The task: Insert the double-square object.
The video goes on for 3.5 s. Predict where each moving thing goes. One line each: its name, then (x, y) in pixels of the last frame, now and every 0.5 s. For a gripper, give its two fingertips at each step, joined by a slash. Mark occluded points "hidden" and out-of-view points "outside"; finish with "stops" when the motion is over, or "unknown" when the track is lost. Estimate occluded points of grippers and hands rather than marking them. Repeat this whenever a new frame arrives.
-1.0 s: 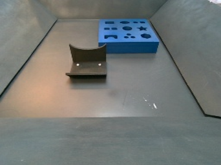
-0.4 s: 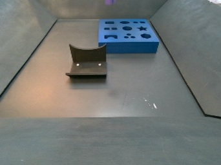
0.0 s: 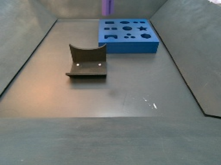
purple double-square peg: (108, 4) (108, 7) (109, 9) (111, 12) (111, 15) (111, 15) (111, 19) (112, 23)
robot gripper: outside (115, 3)/(114, 1) (115, 6)/(114, 4) (116, 10)/(115, 8) (117, 14)/(116, 11) (116, 14)/(115, 12) (116, 18)/(115, 16) (117, 24)/(116, 22)

